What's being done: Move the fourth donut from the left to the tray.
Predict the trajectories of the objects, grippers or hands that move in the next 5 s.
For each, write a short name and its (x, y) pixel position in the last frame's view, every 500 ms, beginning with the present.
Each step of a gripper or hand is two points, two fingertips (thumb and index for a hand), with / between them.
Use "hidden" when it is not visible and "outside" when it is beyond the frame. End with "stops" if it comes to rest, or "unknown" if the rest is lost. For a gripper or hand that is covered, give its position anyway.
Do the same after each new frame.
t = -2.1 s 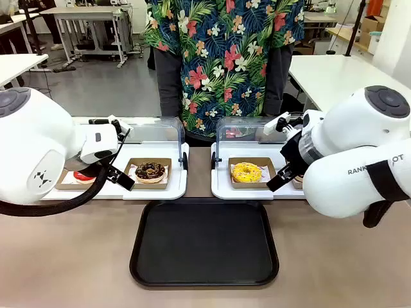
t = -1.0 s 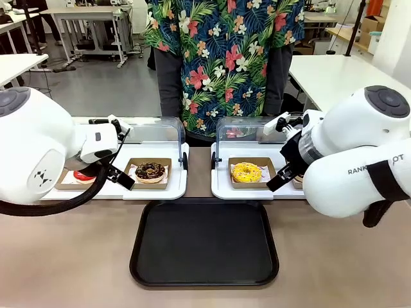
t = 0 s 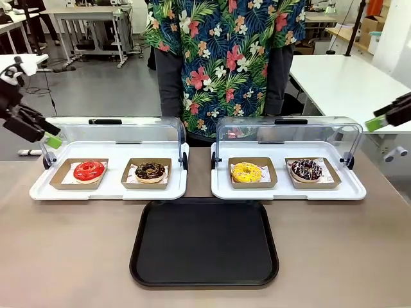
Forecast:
hand on the right: (259, 142)/(263, 150) (259, 142)/(263, 150) (259, 142)/(263, 150) (259, 142)/(263, 150) (259, 142)/(263, 150) (259, 142)/(263, 150) (259, 142)/(263, 150) (258, 142)/(263, 150) (258, 142)/(263, 150) (264, 134)/(267, 143) (299, 100)/(297, 113)
robot's left gripper: (62, 148)/(61, 135) (43, 134)/(47, 121) (38, 130)/(43, 116) (50, 125)/(55, 111) stops
robot's right gripper: (374, 118)/(366, 127) (405, 124)/(405, 134) outside outside stops

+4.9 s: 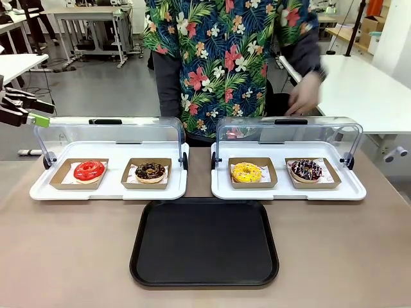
hand on the right: (290, 104)/(286, 115) (327, 90)/(328, 109) (321, 103)/(324, 123) stops
robot's right gripper: outside outside outside outside outside (404, 125)/(407, 137) (372, 145)/(376, 163) (359, 160)/(366, 185) (358, 161)/(365, 185) (346, 161)/(355, 186) (334, 168)/(343, 193)

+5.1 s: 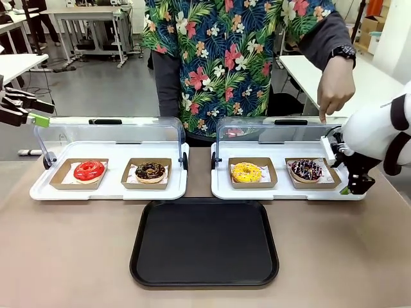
chocolate sprinkle donut with white drizzle in a cardboard box: (312, 173) (312, 173) (312, 173) (312, 173) (312, 172) (311, 171) (310, 164) (304, 159) (285, 165) (268, 171) (258, 170)
hand on the right: (320, 105)/(323, 122) (320, 105)/(323, 122) (320, 105)/(323, 122) (320, 105)/(323, 122) (303, 116)/(306, 130) (273, 133)/(277, 143) (260, 141)/(264, 149) stops
robot's right gripper: (333, 169)/(342, 194) (328, 168)/(337, 192) (328, 172)/(335, 193) (328, 177)/(332, 191) (329, 185)/(330, 188) (330, 185)/(330, 186) (331, 181)/(331, 182) (324, 178)/(324, 178) (301, 188)/(301, 189) (292, 192)/(292, 193) (281, 190)/(281, 190)

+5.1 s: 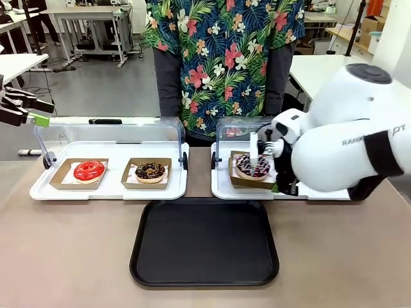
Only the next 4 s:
chocolate sprinkle donut with white drizzle in a cardboard box: (256, 170) (223, 195) (206, 222) (199, 230) stops
robot's right gripper: (275, 191)/(275, 191) (242, 216)/(242, 217) (226, 245)/(226, 246) (220, 255)/(220, 255) (221, 252)/(221, 263) (221, 245)/(222, 265) (220, 227)/(221, 260) (225, 229)/(229, 266) (224, 227)/(227, 265)

